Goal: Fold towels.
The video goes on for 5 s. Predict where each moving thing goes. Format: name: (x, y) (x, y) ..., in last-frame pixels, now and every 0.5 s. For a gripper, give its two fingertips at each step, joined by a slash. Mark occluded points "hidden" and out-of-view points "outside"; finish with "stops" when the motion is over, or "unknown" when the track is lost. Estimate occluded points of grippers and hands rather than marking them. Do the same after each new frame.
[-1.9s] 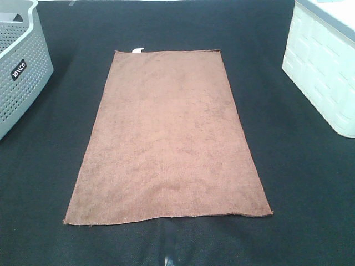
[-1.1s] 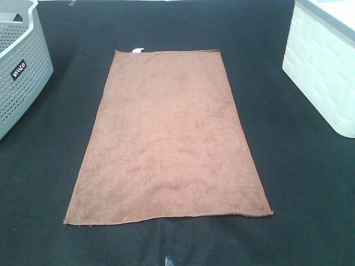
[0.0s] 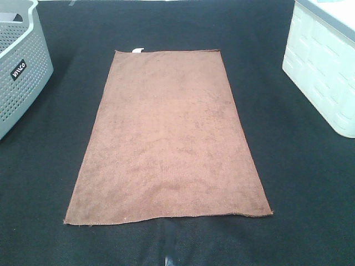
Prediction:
left gripper: outside outside outside outside outside outside outside outside outside (98, 170)/(68, 191) (113, 175)/(91, 189)
right gripper: outside outside outside outside outside outside outside outside outside (262, 175)/(292, 185) (245, 178)/(266, 187)

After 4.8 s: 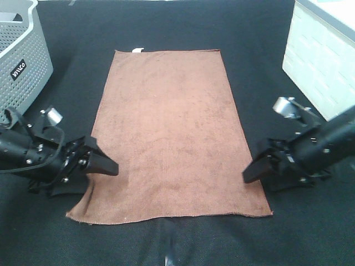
salmon-brown towel: (169, 142) (170, 142) (168, 150) (164, 174) (164, 160) (165, 123) (167, 106) (167, 98) (166, 96) (166, 99) (165, 102)
left gripper: (118, 170)/(90, 188) (105, 181)/(92, 191) (87, 197)/(84, 201) (63, 216)/(59, 221) (66, 188)/(63, 193) (93, 116)/(90, 120) (115, 74)/(112, 77) (122, 57)/(119, 60) (122, 59)/(116, 63) (126, 74)/(108, 80) (130, 88)/(99, 98)
right gripper: (244, 178)/(270, 188) (247, 178)/(259, 185) (255, 188)/(257, 193) (271, 214)/(275, 220) (268, 183)/(272, 188) (248, 102)/(251, 105) (235, 64)/(237, 67) (229, 60)/(231, 62) (226, 68)/(231, 71) (225, 74)/(242, 79) (224, 80)/(253, 87)

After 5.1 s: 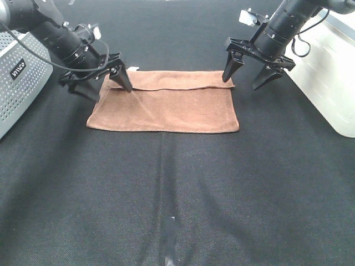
salmon-brown towel: (165, 103) (165, 103) (165, 103) (166, 103) (167, 103) (165, 112) (161, 149) (162, 135) (163, 124) stops
left gripper: (131, 90)/(98, 100) (116, 97)/(80, 107) (104, 104)/(67, 113) (105, 113)/(84, 118) (105, 121)/(101, 123) (91, 131)/(87, 132) (67, 174)/(63, 177) (76, 138)/(73, 141) (92, 109)/(89, 112) (108, 107)/(78, 116) (110, 112)/(78, 122)
right gripper: (224, 81)/(254, 88) (231, 90)/(262, 97) (237, 99)/(267, 106) (232, 110)/(249, 115) (228, 121)/(231, 123) (236, 131)/(239, 133) (254, 171)/(257, 173) (250, 137)/(253, 140) (240, 112)/(243, 114) (229, 110)/(253, 119) (227, 106)/(258, 116)

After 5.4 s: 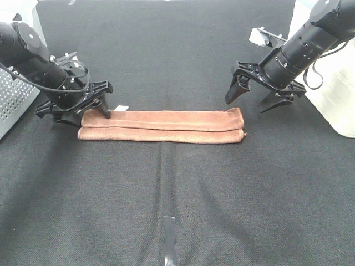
salmon-brown towel: (163, 126) (152, 122) (152, 116) (165, 118) (176, 122) stops
left gripper: (108, 117)/(82, 125) (89, 102)/(85, 104) (107, 77)/(102, 79) (165, 79)/(149, 87) (207, 72)/(177, 90) (182, 30)/(150, 53) (144, 7)/(114, 26) (146, 14)/(115, 33) (131, 19)/(97, 31) (115, 20)/(78, 25) outside
right gripper: (227, 103)/(261, 111) (228, 104)/(262, 112) (229, 110)/(263, 119) (232, 101)/(268, 111) (232, 86)/(268, 98) (196, 84)/(227, 101) (151, 92)/(178, 109) (177, 103)/(205, 116) (207, 100)/(240, 109) (244, 72)/(285, 76) (272, 51)/(318, 50)

